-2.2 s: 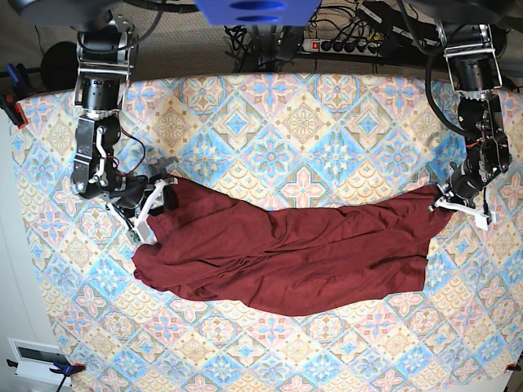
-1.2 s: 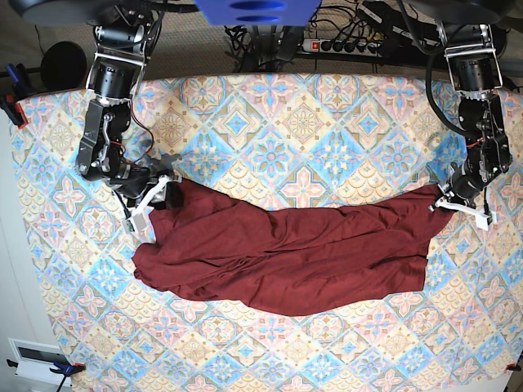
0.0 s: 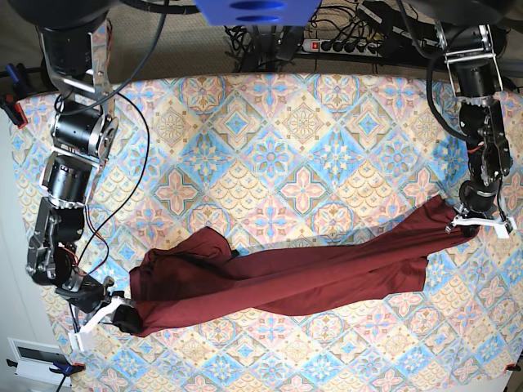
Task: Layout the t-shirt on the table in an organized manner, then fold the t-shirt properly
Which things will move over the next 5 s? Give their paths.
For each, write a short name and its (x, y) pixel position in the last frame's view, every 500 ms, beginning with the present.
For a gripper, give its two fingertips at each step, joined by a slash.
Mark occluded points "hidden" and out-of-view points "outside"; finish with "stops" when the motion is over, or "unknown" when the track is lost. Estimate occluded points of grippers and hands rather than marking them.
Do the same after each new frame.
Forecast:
dark red long-sleeved t-shirt: (293, 272) (295, 271) (298, 269) (301, 270) (301, 270) (300, 269) (300, 265) (302, 259) (306, 257) stops
robot's left gripper: (467, 237)/(466, 238) (461, 241)/(461, 242) (460, 240)/(459, 241) (459, 240)/(459, 240) (459, 239)/(459, 240) (459, 236)/(458, 236) (459, 235)/(458, 235) (459, 235)/(458, 235) (470, 224)/(469, 225) (453, 190)/(436, 196) (379, 141)/(359, 141)
robot's right gripper: (137, 322)/(136, 321) (161, 299)/(146, 300) (207, 232)/(191, 242) (209, 215)/(194, 228) (216, 228)/(202, 240) (218, 228)/(217, 229) (240, 187)/(239, 188) (358, 109)/(357, 110) (350, 101)/(349, 106) (328, 136)/(326, 142) (226, 177)/(221, 182)

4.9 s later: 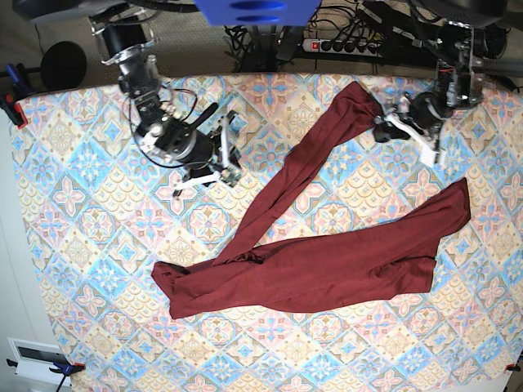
dark red long-sleeved t-shirt: (310, 256) (310, 256) (310, 256) (309, 255) (307, 254) (306, 254) (306, 254) (310, 253) (325, 249) stops
robot's left gripper: (392, 141)/(373, 142) (365, 141)/(364, 140) (375, 129)/(375, 129) (362, 118)/(355, 114) (335, 102)/(328, 98) (336, 104)/(321, 94) (314, 110)/(299, 101) (352, 116)/(351, 116) (477, 150)/(476, 150) (466, 127)/(466, 126) (441, 112)/(427, 106)
robot's right gripper: (233, 167)/(229, 173) (209, 191)/(204, 196) (207, 195)/(202, 199) (208, 198)/(203, 202) (208, 197)/(203, 201) (208, 197)/(203, 201) (208, 198)/(203, 202) (209, 196)/(204, 200) (213, 208)/(207, 212) (197, 250)/(191, 254) (192, 246)/(186, 250)

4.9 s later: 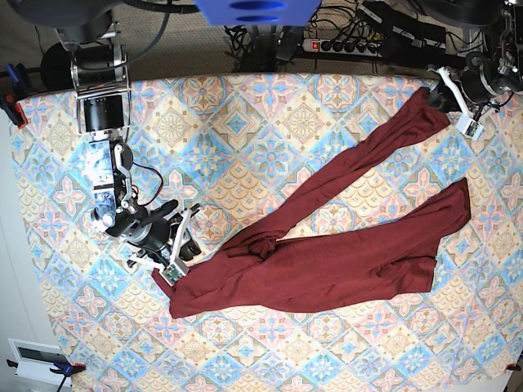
dark red long-sleeved t-shirt: (325, 249) (324, 251) (322, 252) (320, 246) (316, 243) (311, 243) stops
robot's left gripper: (438, 110)/(431, 106) (413, 119)/(394, 108) (398, 128)/(397, 127) (488, 147)/(487, 146) (486, 144)/(485, 144) (484, 154)/(482, 153) (483, 151)/(481, 150) stops
robot's right gripper: (193, 246)/(188, 250) (194, 247)/(188, 251) (193, 246)/(188, 250) (190, 246)/(185, 250) (229, 208)/(221, 219) (221, 174)/(215, 188) (234, 173)/(228, 187) (234, 175)/(227, 189) (251, 176)/(246, 188) (209, 196)/(209, 196) (218, 192)/(214, 200)

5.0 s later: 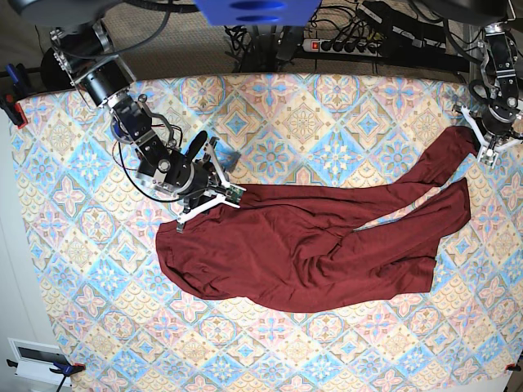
dark red long-sleeved t-shirt: (310, 240) (310, 240) (310, 240) (310, 240) (310, 241) (305, 237) (296, 233) (291, 229) (290, 224) stops
robot's left gripper: (481, 150)/(479, 150) (475, 150)/(473, 149) (475, 150)/(473, 149) (475, 150)/(474, 149) (475, 150)/(474, 149) (472, 152)/(471, 151) (463, 156)/(461, 156) (478, 162)/(476, 161) (445, 105)/(444, 104) (452, 100)/(449, 97) (474, 121)/(459, 113)
robot's right gripper: (218, 192)/(214, 200) (222, 174)/(217, 189) (221, 183)/(215, 198) (223, 184)/(218, 199) (233, 196)/(232, 201) (196, 185)/(196, 185) (175, 170)/(174, 170) (136, 176)/(135, 176) (133, 168)/(133, 169) stops

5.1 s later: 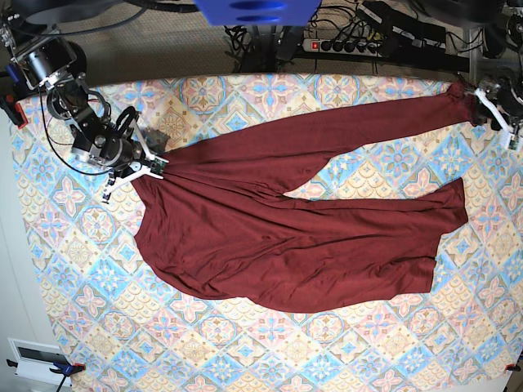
dark red long-sleeved t-shirt: (290, 220) (290, 220) (286, 220) (282, 219) (279, 219) stops
robot's left gripper: (486, 126)/(470, 121) (473, 113)/(459, 111) (461, 148)/(460, 148) (443, 144)/(442, 144) (463, 133)/(463, 133) (441, 115)/(440, 114) (448, 119)/(447, 119) (441, 128)/(440, 127) (450, 138)/(447, 136) (472, 139)/(458, 137) (469, 155)/(456, 155)
robot's right gripper: (134, 168)/(134, 168) (134, 168)/(134, 169) (114, 173)/(114, 173) (91, 157)/(91, 157) (92, 158)/(92, 158) (113, 183)/(113, 183) (156, 164)/(156, 164) (190, 152)/(190, 152) (182, 124)/(182, 125) (174, 126)/(174, 126) (170, 132)/(170, 132)

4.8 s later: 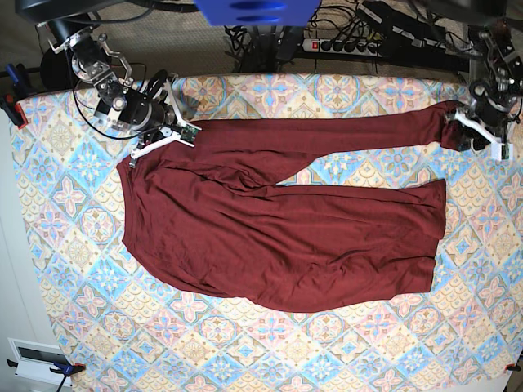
robot's left gripper: (473, 149)/(460, 149) (455, 153)/(442, 152) (442, 155)/(441, 155) (452, 213)/(451, 212) (488, 145)/(487, 144) (445, 103)/(444, 102) (446, 92)/(446, 91) (449, 99)/(448, 98) (449, 101)/(448, 100) (484, 149)/(483, 148) (487, 147)/(486, 147)
robot's right gripper: (169, 131)/(169, 131) (170, 132)/(170, 132) (171, 132)/(171, 133) (155, 148)/(155, 148) (153, 149)/(153, 149) (162, 139)/(159, 145) (183, 143)/(179, 152) (187, 139)/(182, 155) (188, 133)/(187, 150) (163, 140)/(163, 140) (169, 115)/(169, 115)

